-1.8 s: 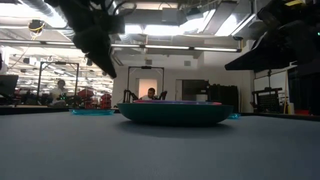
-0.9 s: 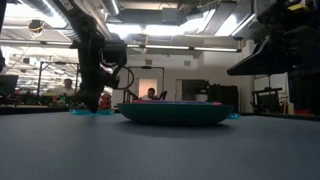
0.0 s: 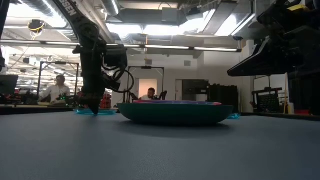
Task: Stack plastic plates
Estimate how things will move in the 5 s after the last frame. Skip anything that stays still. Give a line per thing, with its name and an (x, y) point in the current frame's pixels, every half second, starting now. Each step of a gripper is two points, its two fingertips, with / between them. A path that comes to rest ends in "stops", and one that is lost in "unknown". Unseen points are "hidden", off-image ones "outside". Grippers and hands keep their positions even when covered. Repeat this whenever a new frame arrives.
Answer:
translucent blue plastic plate: (95, 111) (106, 107) (138, 75) (157, 82) (175, 89) (177, 94) (177, 103) stops
robot's left gripper: (97, 113)/(97, 113) (105, 105)/(105, 105) (135, 72)/(135, 72) (157, 54)/(157, 54) (166, 83)/(166, 83) (168, 87)/(167, 88) (153, 70)/(152, 72) (154, 63)/(155, 63) (146, 89)/(148, 89) (144, 107)/(146, 106) (144, 109)/(147, 108)
robot's right gripper: (228, 73)/(227, 73) (229, 75)/(228, 75) (229, 75)/(228, 75) (229, 75)/(228, 75) (230, 76)/(228, 76) (230, 76)/(228, 76) (230, 78)/(229, 78) (225, 86)/(224, 86) (219, 95)/(219, 92) (222, 100)/(221, 98) (222, 101)/(222, 98)

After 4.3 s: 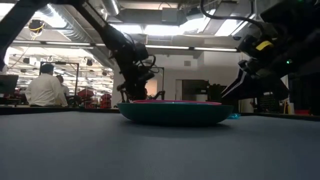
translucent pink plastic plate: hidden hidden hidden hidden (159, 89) (168, 79) (172, 85) (175, 95) (177, 104) stops
robot's left gripper: (142, 101)/(145, 100) (144, 109)/(147, 108) (145, 111)/(147, 111) (146, 115)/(146, 115) (146, 91)/(147, 91) (155, 73)/(155, 73) (167, 73)/(167, 73) (167, 90)/(167, 90) (161, 89)/(162, 88) (159, 72)/(159, 71) (160, 55)/(160, 53)
robot's right gripper: (220, 98)/(220, 96) (222, 101)/(222, 98) (222, 101)/(222, 98) (223, 102)/(222, 100) (224, 103)/(223, 101) (227, 94)/(226, 92) (232, 82)/(231, 80) (234, 79)/(233, 77) (234, 78)/(232, 76) (230, 87)/(229, 85) (222, 97)/(222, 95)

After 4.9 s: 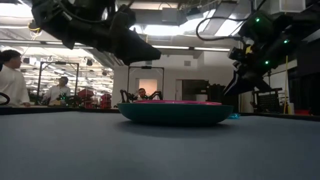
translucent blue plastic plate: (218, 116) (218, 116) (218, 116) (218, 116) (209, 103) (195, 78) (192, 80) (192, 88) (185, 87) (183, 95) (182, 102)
robot's left gripper: (160, 57)/(160, 55) (160, 55)/(160, 53) (160, 56)/(160, 54) (159, 56)/(160, 54) (159, 55)/(160, 53) (157, 49)/(158, 46) (149, 37)/(149, 32) (149, 38)/(149, 33) stops
robot's right gripper: (223, 95)/(223, 93) (218, 109)/(218, 107) (218, 118)/(218, 115) (217, 117)/(217, 116) (209, 101)/(209, 101) (202, 71)/(202, 71) (199, 79)/(199, 79) (203, 87)/(203, 87) (198, 79)/(198, 79) (195, 95)/(195, 95) (194, 94)/(191, 91)

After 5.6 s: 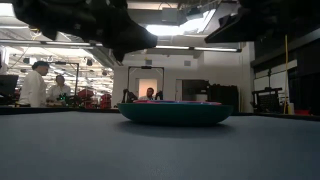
robot's left gripper: (156, 43)/(156, 39) (146, 48)/(146, 47) (110, 48)/(110, 48) (93, 45)/(93, 45) (86, 45)/(86, 45) stops
robot's right gripper: (208, 42)/(204, 42) (225, 52)/(225, 52) (234, 58)/(234, 58) (239, 63)/(239, 63) (244, 64)/(244, 64) (246, 58)/(245, 58) (246, 55)/(246, 55) stops

